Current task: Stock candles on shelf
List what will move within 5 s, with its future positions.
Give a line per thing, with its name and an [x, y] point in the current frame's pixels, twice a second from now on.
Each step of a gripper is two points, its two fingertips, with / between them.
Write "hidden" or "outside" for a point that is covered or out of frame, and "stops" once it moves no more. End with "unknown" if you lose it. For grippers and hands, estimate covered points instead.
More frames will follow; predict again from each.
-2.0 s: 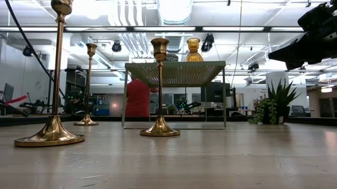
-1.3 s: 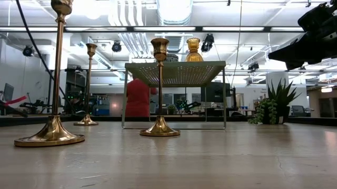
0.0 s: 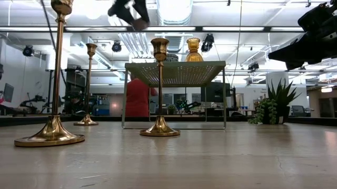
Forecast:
small pinkish candle holder: [140, 24] [154, 44] [158, 52] [161, 58] hidden hidden hidden hidden hidden hidden hidden
robot's left gripper: [134, 24]/[145, 17] [154, 49]/[164, 44] [161, 63]/[170, 59] [164, 67]/[173, 62] [166, 70]/[175, 65] [166, 71]/[175, 65] [165, 71]/[176, 65] [163, 64]/[172, 58] [152, 31]/[158, 23] [124, 1]/outside [100, 14]/outside

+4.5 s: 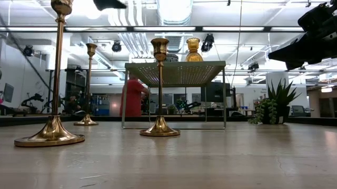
medium brass candlestick: [88, 85] [88, 85] [88, 85] [88, 85] [88, 85] [88, 85] [88, 85] [88, 85] [88, 84] [92, 77] [102, 58]
robot's left gripper: [124, 1]/outside [100, 14]/outside [93, 29]/[86, 10] [81, 49]/[78, 34] [78, 67]/[85, 57] [84, 74]/[93, 68] [87, 70]/[93, 66] [90, 66]/[95, 62] [92, 62]/[94, 61] [95, 56]/[96, 56] [97, 42]/[98, 42]

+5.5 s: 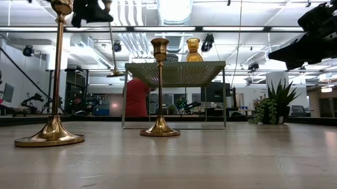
medium brass candlestick: [112, 37] [137, 35] [149, 48] [154, 52] [156, 51] stops
robot's left gripper: [108, 17]/[108, 16] [133, 12]/[134, 12] [149, 29]/[149, 28] [154, 34]/[155, 34] [155, 34]/[156, 34] [154, 38]/[157, 36] [148, 41]/[152, 37] [140, 37]/[143, 33] [117, 30]/[115, 22] [97, 34]/[88, 22] [62, 45]/[43, 27]

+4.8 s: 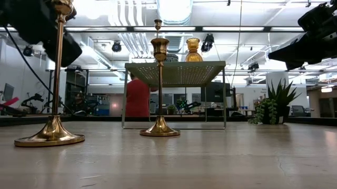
tall brass candlestick: [55, 72] [55, 72] [55, 72] [54, 72] [47, 71] [40, 57] [105, 12] [126, 8] [140, 30] [151, 47] [153, 48]
robot's left gripper: [76, 44]/[62, 29] [55, 34]/[33, 13] [59, 34]/[33, 9] [69, 30]/[41, 3] [63, 24]/[52, 13] [66, 2]/[63, 0] outside outside [138, 15]/[138, 15] [153, 36]/[153, 36] [156, 40]/[156, 40]

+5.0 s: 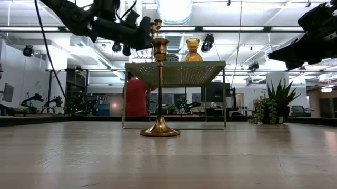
short brass candlestick: [160, 87] [160, 87] [160, 87] [160, 87] [160, 87] [160, 87] [161, 87] [158, 76] [151, 48] [145, 28] [145, 36]
green perforated metal shelf: [174, 94] [174, 94] [174, 94] [174, 94] [174, 94] [177, 95] [180, 95] stops
robot's left gripper: [156, 40]/[156, 40] [156, 43]/[157, 42] [153, 45]/[156, 42] [143, 41]/[145, 37] [139, 24]/[135, 15] [144, 70]/[142, 64] [167, 72]/[167, 65] [173, 68]/[173, 63] [177, 35]/[177, 33] [142, 0]/outside [141, 23]/[141, 23]

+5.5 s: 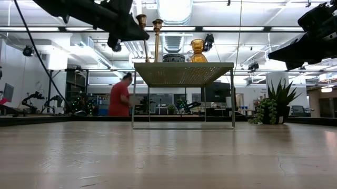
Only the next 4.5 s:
short brass candlestick: [145, 44] [151, 45] [155, 45] stops
robot's left gripper: [146, 31]/[146, 30] [152, 34]/[153, 33] [156, 35]/[157, 34] [148, 33]/[151, 29] [123, 25]/[123, 25] [95, 58]/[95, 58] [86, 51]/[86, 51] [83, 54]/[83, 54] [85, 55]/[85, 55] [85, 56]/[85, 55]

